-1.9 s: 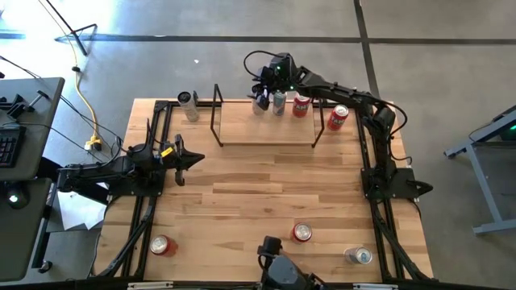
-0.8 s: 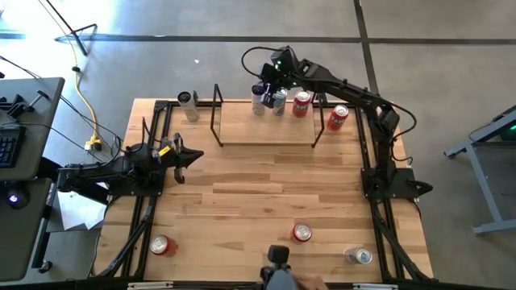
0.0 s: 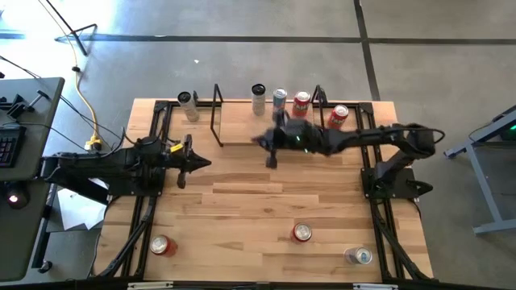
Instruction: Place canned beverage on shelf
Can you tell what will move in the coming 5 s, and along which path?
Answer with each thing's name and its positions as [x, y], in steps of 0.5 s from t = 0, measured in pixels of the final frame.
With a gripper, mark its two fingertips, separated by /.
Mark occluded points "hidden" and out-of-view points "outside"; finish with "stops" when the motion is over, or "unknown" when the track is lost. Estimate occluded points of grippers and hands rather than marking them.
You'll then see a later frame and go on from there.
robot's left gripper: [212, 163]/[212, 163] [225, 178]/[225, 178] [229, 181]/[229, 181] stops
robot's right gripper: [252, 139]/[252, 139] [275, 175]/[275, 174] [296, 224]/[298, 208] [302, 234]/[307, 218] [299, 237]/[304, 221] [299, 236]/[304, 220] [302, 238]/[308, 223] [298, 239]/[304, 224] [301, 234]/[306, 218] [323, 233]/[324, 231] [311, 233]/[311, 233]

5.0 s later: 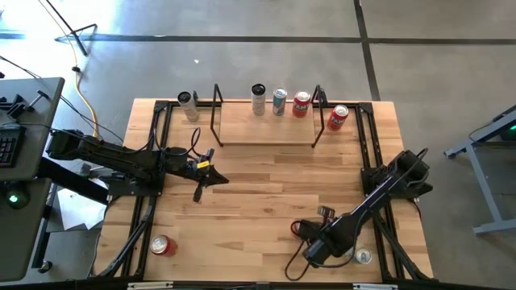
red soda can: [300, 230] [282, 217] [280, 209] [279, 201] [278, 200] [278, 200] [277, 199] [273, 198] [260, 185] [238, 140] [233, 122]
robot's left gripper: [229, 182]/[229, 182] [228, 190]/[228, 190] [232, 195]/[232, 195] [233, 195]/[233, 195] [233, 196]/[233, 196] [232, 197]/[232, 197] [232, 197]/[232, 197] [232, 197]/[232, 197] [226, 197]/[226, 197] [222, 193]/[222, 193] [220, 197]/[220, 197]
robot's right gripper: [311, 233]/[311, 233] [296, 217]/[296, 217] [281, 221]/[281, 221] [272, 207]/[272, 207] [283, 201]/[283, 198] [277, 202]/[281, 186] [275, 202]/[279, 185] [270, 202]/[273, 187] [256, 190]/[257, 176] [234, 138]/[234, 125] [226, 119]/[227, 108]

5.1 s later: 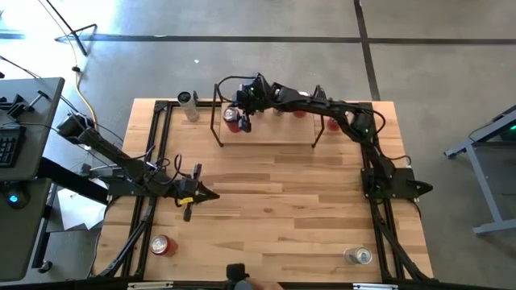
red soda can: [232, 120] [233, 119] [233, 118] [233, 115] [233, 113] [233, 112] stops
robot's right gripper: [227, 119]/[228, 108] [227, 119]/[229, 105] [224, 119]/[225, 103] [226, 131]/[226, 129] [229, 116]/[229, 116] [224, 112]/[224, 112] [231, 100]/[231, 100] stops

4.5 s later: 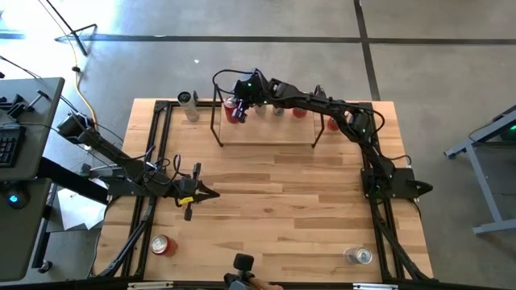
robot's right gripper: [231, 101]/[231, 101] [231, 100]/[231, 100] [235, 96]/[235, 96] [236, 95]/[236, 95] [229, 88]/[229, 88] [225, 118]/[225, 118] [264, 149]/[264, 149] [294, 177]/[294, 177] [327, 151]/[327, 151] [342, 120]/[344, 119] [334, 110]/[347, 110]

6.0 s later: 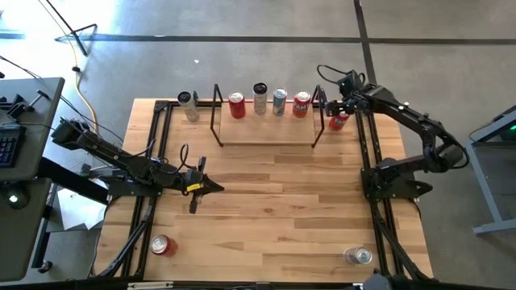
red cola can with white lettering: [339, 118] [340, 118] [340, 119] [338, 114] [332, 102] [309, 106] [301, 113] [299, 117] stops
robot's right gripper: [333, 108]/[347, 106] [334, 111]/[347, 107] [334, 112]/[345, 109] [338, 108]/[350, 106] [337, 89]/[351, 89] [303, 95]/[316, 93] [295, 103]/[308, 100] [292, 108]/[305, 105] [291, 111]/[303, 108] [289, 112]/[304, 108] [295, 105]/[307, 99]

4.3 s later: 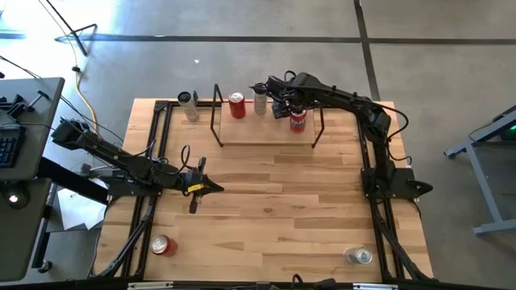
robot's right gripper: [289, 112]/[303, 108] [292, 109]/[306, 104] [295, 104]/[298, 102] [297, 108]/[298, 108] [297, 109]/[297, 109] [302, 109]/[302, 109] [305, 106]/[305, 106] [307, 108]/[307, 108] [304, 114]/[304, 114] [302, 117]/[302, 117] [278, 138]/[278, 138]

